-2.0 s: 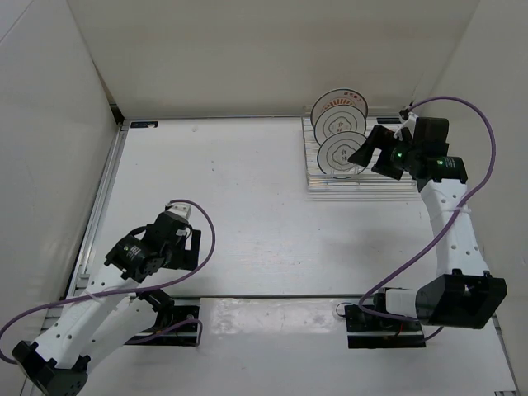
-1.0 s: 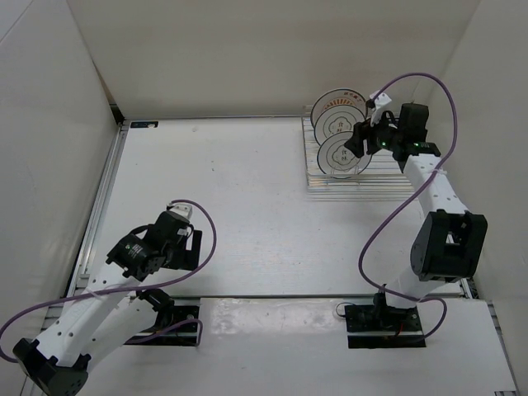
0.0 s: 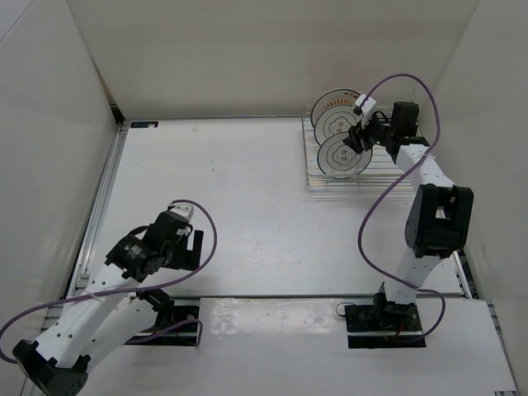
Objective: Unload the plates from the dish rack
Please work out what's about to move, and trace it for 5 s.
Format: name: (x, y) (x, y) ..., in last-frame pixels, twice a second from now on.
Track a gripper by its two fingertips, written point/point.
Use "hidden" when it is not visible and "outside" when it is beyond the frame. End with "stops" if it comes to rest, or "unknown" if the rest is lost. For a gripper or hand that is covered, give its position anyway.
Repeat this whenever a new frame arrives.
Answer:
white plate with dark rim: (345, 155) (345, 155) (345, 155) (339, 151) (338, 152) (335, 154) (342, 141) (352, 120) (325, 172) (307, 242) (297, 244)
robot's left gripper: (168, 255)/(197, 260) (175, 221)/(205, 225) (176, 221)/(206, 225) (173, 226)/(203, 230) (171, 227)/(201, 230) (171, 229)/(200, 231) (171, 230)/(200, 233) (170, 231)/(199, 233) (169, 231)/(198, 233) (178, 232)/(206, 236) (182, 234)/(209, 239)
robot's right gripper: (343, 141)/(352, 130) (352, 133)/(354, 130) (347, 141)/(355, 132) (353, 138)/(354, 137) (354, 142)/(354, 142) (352, 146)/(352, 146) (363, 131)/(363, 131) (377, 110)/(377, 110) (353, 171)/(353, 171) (330, 249)/(330, 249) (320, 248)/(320, 248)

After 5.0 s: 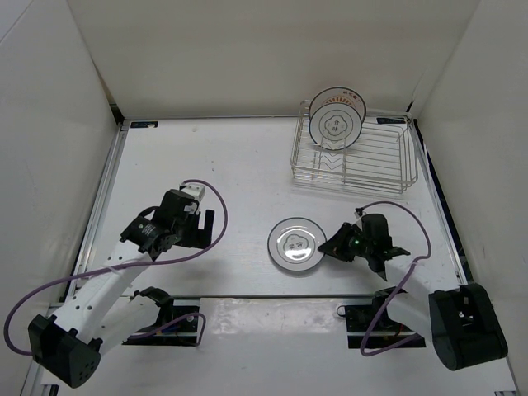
white plate with dark rim: (335, 126) (335, 126) (335, 126) (335, 126) (335, 126) (335, 126) (335, 126) (333, 122) (335, 113) (367, 146) (385, 167)
robot's right gripper: (319, 247)/(320, 248) (329, 222)/(341, 225) (337, 169)/(363, 164) (337, 122)/(358, 113) (350, 126)/(369, 119) (349, 115)/(364, 110) (351, 122)/(359, 119) (357, 119)/(357, 119) (359, 114)/(359, 114) (373, 82)/(373, 82) (369, 115)/(369, 115)

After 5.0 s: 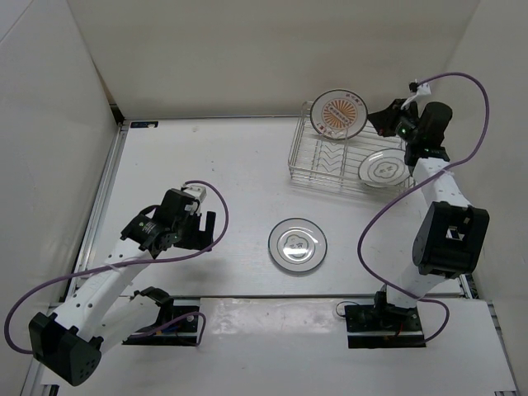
white plate with dark rim: (385, 167) (371, 167) (370, 167) (370, 167) (370, 166) (370, 165) (374, 154) (380, 155) (384, 159) (384, 159) (386, 154)
plate with orange sunburst pattern: (338, 114) (338, 114) (338, 114) (338, 114) (338, 114) (339, 115) (339, 115) (342, 117) (347, 121) stops
robot's right gripper: (369, 115)/(369, 115) (377, 128)/(391, 132) (381, 157)/(397, 163) (379, 169)/(394, 176) (382, 182)/(399, 189) (378, 185)/(387, 191) (379, 184)/(379, 184) (375, 180)/(383, 188) (374, 177)/(381, 190) (379, 168)/(383, 180) (381, 166)/(384, 176)

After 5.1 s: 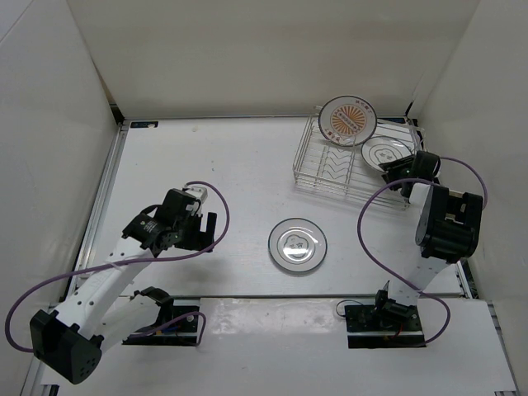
white plate with dark rim: (387, 153) (387, 150) (387, 140) (388, 129) (384, 120) (323, 170) (297, 237) (297, 243) stops
robot's right gripper: (382, 165)/(385, 174) (386, 161)/(386, 164) (389, 153)/(389, 154) (399, 144)/(399, 144) (401, 131)/(401, 131) (343, 184)/(343, 184) (317, 239)/(317, 239) (314, 246)/(320, 250) (329, 221)/(342, 225) (347, 176)/(361, 178) (360, 128)/(378, 126)

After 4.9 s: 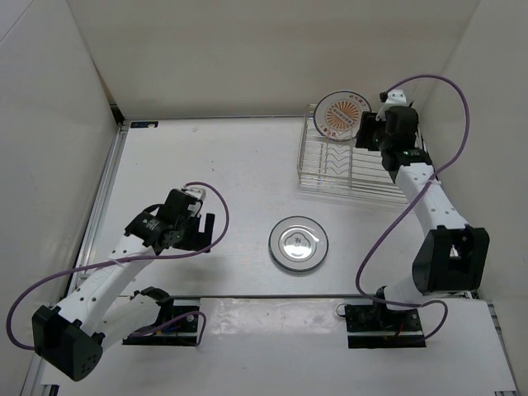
plate with orange sunburst pattern: (342, 116) (342, 116) (342, 116) (342, 116) (342, 116) (343, 115) (343, 115) (343, 115) (343, 110) (344, 110) (353, 94)
wire dish rack: (361, 153) (361, 153) (361, 153) (361, 153) (361, 153) (361, 153) (361, 153) (361, 153) (349, 151) (346, 153) (346, 159)
robot's right gripper: (358, 134)/(376, 135) (365, 118)/(381, 114) (363, 117)/(376, 114) (365, 112)/(369, 111) (360, 118)/(365, 117) (361, 123)/(374, 122) (385, 100)/(395, 101) (362, 111)/(372, 110) (362, 113)/(362, 113) (364, 113)/(364, 113) (375, 92)/(375, 92)

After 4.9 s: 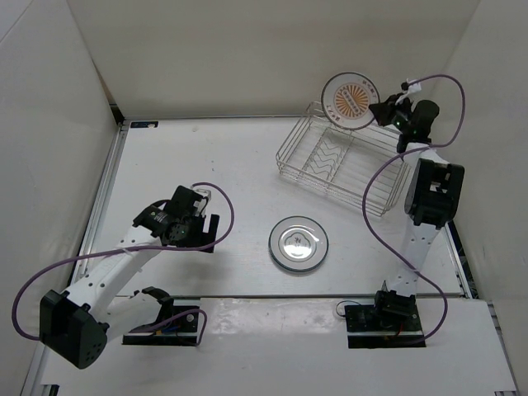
plate with orange sunburst pattern: (351, 101) (360, 71) (315, 105) (292, 155) (270, 205) (256, 231) (234, 222) (216, 231) (214, 239) stops
robot's left gripper: (185, 243)/(212, 248) (185, 243)/(212, 248) (193, 231)/(220, 235) (214, 218)/(234, 223) (228, 214)/(240, 214) (227, 220)/(227, 220) (196, 215)/(196, 215) (187, 235)/(187, 235) (180, 252)/(196, 241) (171, 247)/(193, 235) (172, 247)/(197, 246)
robot's right gripper: (370, 104)/(370, 104) (382, 78)/(382, 78) (344, 105)/(344, 105) (314, 190)/(314, 190) (291, 218)/(291, 218) (278, 218)/(278, 218) (277, 214)/(286, 211) (295, 247)/(312, 242) (304, 257)/(323, 253) (330, 255)/(356, 252) (351, 245)/(380, 244)

